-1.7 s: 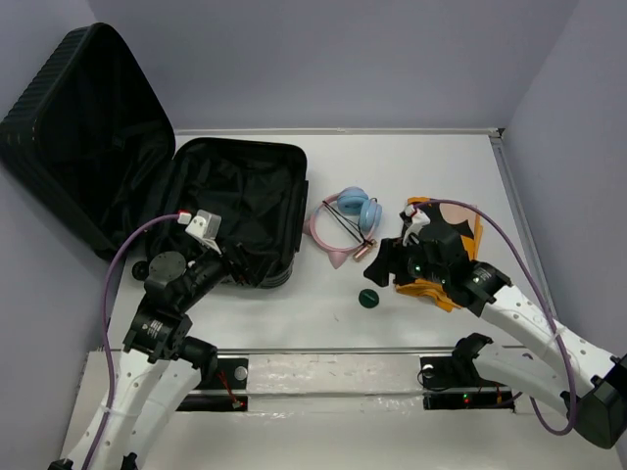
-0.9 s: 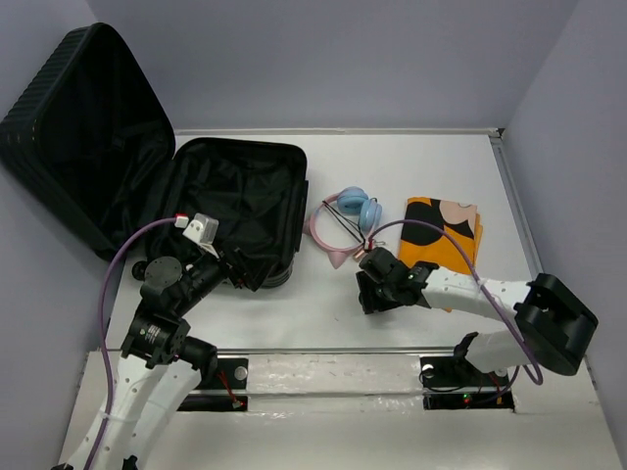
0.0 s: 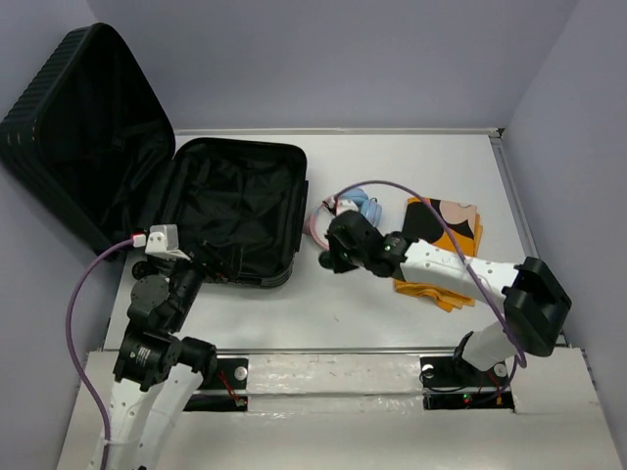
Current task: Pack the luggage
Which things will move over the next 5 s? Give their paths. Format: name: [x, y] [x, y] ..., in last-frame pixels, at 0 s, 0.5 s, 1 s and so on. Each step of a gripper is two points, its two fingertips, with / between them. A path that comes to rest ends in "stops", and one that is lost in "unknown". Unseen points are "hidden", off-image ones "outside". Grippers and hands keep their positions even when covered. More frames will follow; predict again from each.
pink and blue cat-ear headphones: [344, 223] [344, 223] [344, 223] [344, 222] [344, 221] [342, 218] [347, 211] [352, 210] [355, 210] [322, 189] [265, 193]
rose-gold lipstick tube: hidden [363, 251] hidden hidden hidden [365, 250] [381, 253] [391, 256] stops
robot's left gripper: [211, 239]/[240, 237] [196, 239]/[226, 234] [203, 239]/[233, 235] stops
robot's right gripper: [331, 263]/[332, 263] [291, 233]/[312, 227] [361, 251]/[377, 250] [359, 256]/[373, 257] [359, 241]/[382, 243] [362, 214]/[378, 217] [367, 207]/[367, 207] [366, 201]/[384, 205] [382, 220]/[383, 220] [378, 199]/[380, 199] [287, 183]/[292, 183]

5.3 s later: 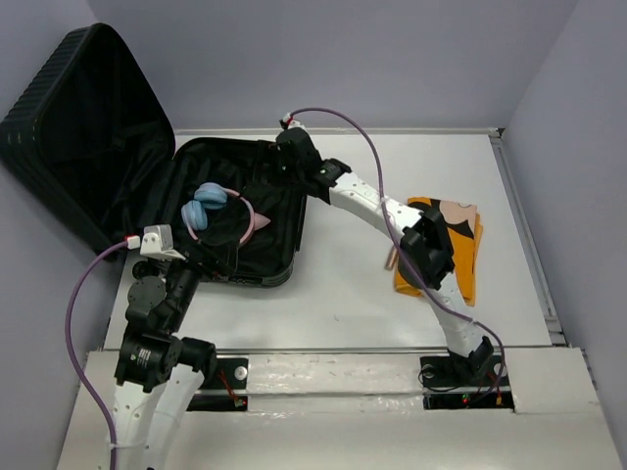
rose-gold lipstick tube: [392, 256] [392, 256] [392, 256] [354, 225] [256, 228] [231, 219] [229, 217] [228, 217] [228, 217] [228, 217] hidden
folded orange patterned cloth: [438, 252] [438, 252] [438, 252] [438, 252] [438, 252] [438, 252] [408, 242] [391, 244] [387, 246] stops
robot's left gripper: [207, 238]/[236, 236] [207, 238]/[236, 235] [208, 237]/[236, 235] [209, 237]/[237, 235] [211, 237]/[240, 235] [217, 237]/[245, 236] [225, 238]/[253, 239] [293, 249]/[317, 254] [327, 234]/[357, 236] [323, 227]/[350, 225] [337, 223]/[353, 222]
robot's right gripper: [250, 175]/[275, 177] [369, 217]/[379, 218] [386, 255]/[398, 256] [376, 246]/[381, 247] [302, 182]/[327, 183] [453, 216]/[478, 236] [417, 214]/[440, 228] [400, 205]/[425, 215] [413, 247]/[437, 263] [418, 261]/[441, 280] [418, 256]/[440, 276]

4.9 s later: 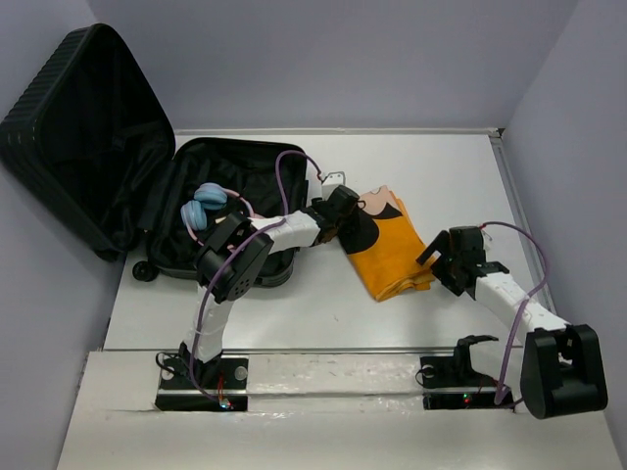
black hard-shell suitcase: [157, 168] [157, 168] [157, 168] [157, 168] [157, 168] [157, 168] [157, 168] [175, 171] [215, 174] [244, 215] [244, 216]
folded orange patterned cloth: [384, 243] [383, 240] [370, 229] [275, 164] [228, 192] [228, 192] [228, 192] [226, 193] [231, 192] hidden hidden
robot's left gripper: [333, 224]/[355, 222] [348, 221]/[351, 221] [352, 206]/[353, 206] [246, 119]/[247, 119] [170, 159]/[199, 140] [90, 254]/[113, 224] [69, 231]/[89, 209] [87, 217]/[87, 217] [200, 223]/[200, 223] [228, 204]/[262, 198] [181, 139]/[206, 128]
robot's right gripper: [420, 260]/[443, 281] [407, 258]/[414, 265] [402, 233]/[402, 233] [324, 162]/[324, 162] [254, 190]/[275, 194] [269, 191]/[292, 188] [295, 238]/[320, 230] [298, 236]/[298, 236] [305, 232]/[305, 232] [355, 239]/[356, 239] [343, 249]/[343, 249]

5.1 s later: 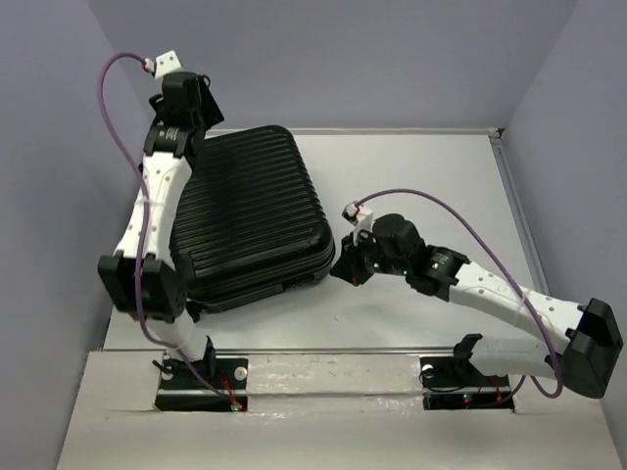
black hard-shell suitcase: [244, 216] [241, 215] [261, 209] [301, 191] [304, 176] [281, 181] [284, 185] [283, 185] [297, 184] stops
robot's left gripper: [183, 120]/[208, 109] [159, 122]/[180, 110] [184, 153]/[202, 145] [198, 200]/[216, 191] [279, 273]/[299, 270] [311, 275]/[329, 277] [243, 200]/[269, 193] [211, 180]/[236, 168] [214, 209]/[237, 199] [282, 261]/[299, 260] [330, 275]/[351, 279]
robot's right gripper: [330, 271]/[330, 271] [304, 302]/[304, 302] [280, 265]/[280, 265] [376, 201]/[378, 201] [375, 126]/[393, 125] [331, 135]/[346, 131] [315, 259]/[331, 240] [303, 262]/[314, 248] [349, 250]/[366, 239] [341, 255]/[360, 243] [379, 236]/[388, 234]

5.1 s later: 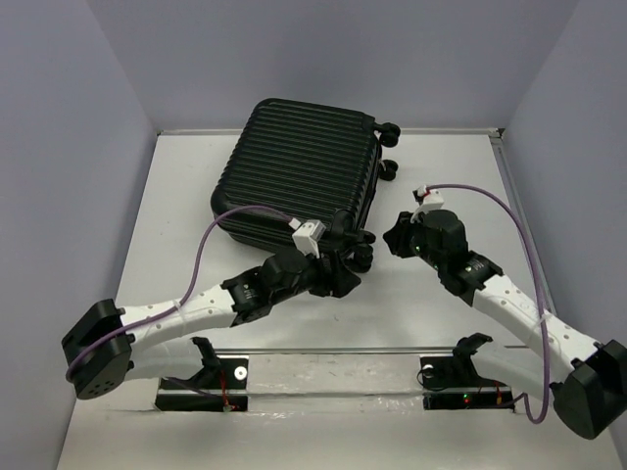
black hard-shell suitcase: [299, 182] [299, 181] [299, 180] [298, 180] [295, 181] [294, 181] [292, 180] [292, 179] [300, 174] [316, 164] [316, 164]
robot's left gripper: [336, 273]/[359, 277] [352, 250]/[378, 247] [361, 239]/[382, 233] [363, 236]/[379, 231] [350, 242]/[367, 238] [348, 243]/[364, 239] [344, 242]/[360, 238] [342, 242]/[358, 238] [355, 232]/[371, 227] [357, 230]/[384, 228] [265, 161]/[296, 155]
robot's right gripper: [384, 234]/[390, 233] [386, 235]/[394, 235] [378, 243]/[387, 243] [374, 245]/[382, 244] [358, 243]/[368, 237] [347, 250]/[354, 242] [342, 242]/[346, 238] [342, 240]/[342, 238] [334, 264]/[335, 263] [319, 258]/[319, 258] [291, 294]/[308, 281]

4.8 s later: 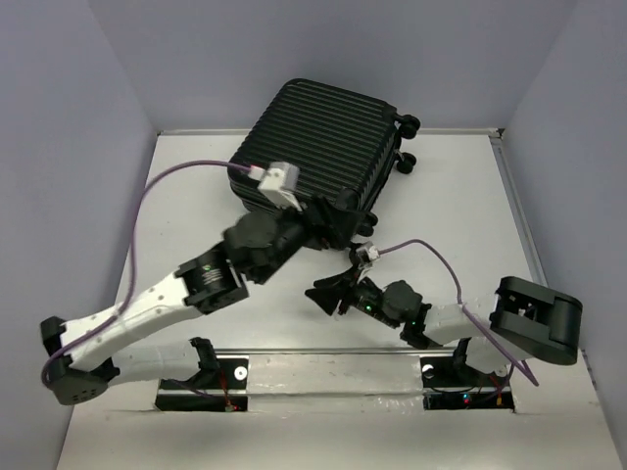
black hard-shell suitcase: [316, 164] [316, 164] [316, 164] [307, 172] [291, 186] [291, 186] [291, 186] [291, 186] [289, 184] [305, 184] [319, 189]
robot's left gripper: [329, 207]/[360, 211] [227, 147]/[257, 134] [215, 135]/[239, 120] [227, 167]/[242, 150] [220, 217]/[236, 200] [201, 184]/[226, 170] [200, 232]/[228, 219] [205, 234]/[232, 223] [214, 236]/[240, 225] [228, 228]/[254, 218] [242, 222]/[266, 213]
robot's right gripper: [306, 288]/[314, 280] [328, 219]/[358, 216] [362, 160]/[388, 168] [349, 161]/[371, 165] [330, 165]/[349, 164] [343, 172]/[363, 163] [368, 268]/[377, 264] [358, 251]/[371, 245] [358, 243]/[359, 242] [319, 262]/[320, 261] [258, 268]/[260, 267]

